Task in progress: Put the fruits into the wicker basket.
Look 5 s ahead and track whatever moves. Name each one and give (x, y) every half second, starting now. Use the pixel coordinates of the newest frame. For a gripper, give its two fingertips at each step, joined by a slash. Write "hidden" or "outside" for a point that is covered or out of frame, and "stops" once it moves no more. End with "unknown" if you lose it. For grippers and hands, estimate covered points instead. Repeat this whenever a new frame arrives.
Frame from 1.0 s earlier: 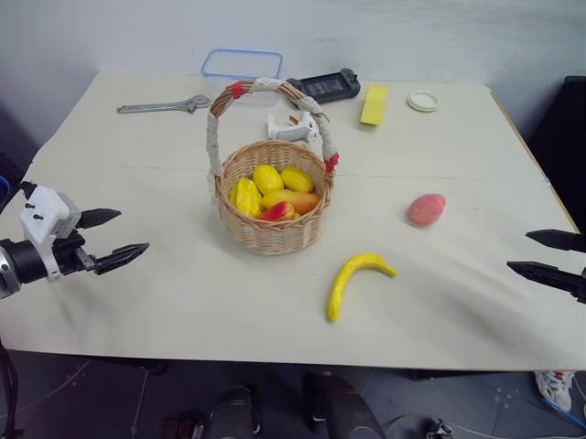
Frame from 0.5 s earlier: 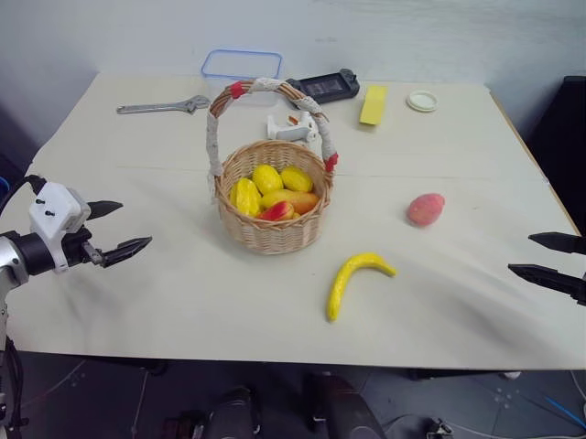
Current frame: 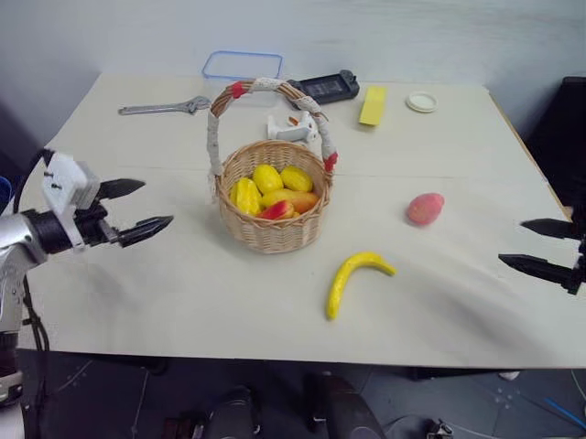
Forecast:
yellow banana: (350, 272) (350, 272) (347, 271) (325, 257) (277, 200) (256, 173) (264, 178) (256, 178) (255, 178) (250, 178) (262, 175)
pink peach: (423, 208) (423, 208) (423, 208) (423, 208) hidden hidden (421, 207) (412, 204) (396, 205) (303, 201) (270, 179)
left gripper: (146, 183)/(173, 218) (244, 224)/(247, 278) (250, 225)/(252, 279) (231, 208)/(241, 257) (205, 187)/(223, 232) (203, 171)/(225, 217) (255, 162)/(271, 213) (286, 167)/(296, 222) (262, 163)/(276, 214) (214, 165)/(234, 211) (207, 156)/(230, 203)
right gripper: (519, 223)/(498, 256) (385, 228)/(383, 271) (342, 241)/(342, 271) (335, 240)/(332, 251) (291, 175)/(284, 191) (302, 151)/(284, 179) (427, 186)/(397, 206) (434, 190)/(403, 193) (405, 194)/(380, 205) (305, 185)/(282, 210) (287, 146)/(257, 172)

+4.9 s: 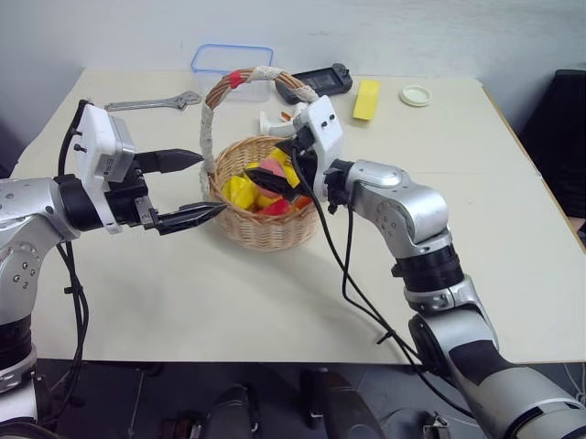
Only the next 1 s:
left gripper: (204, 158)/(227, 205) (219, 149)/(241, 197) (233, 150)/(255, 197)
right gripper: (275, 145)/(244, 170) (337, 154)/(305, 177) (316, 152)/(301, 160)

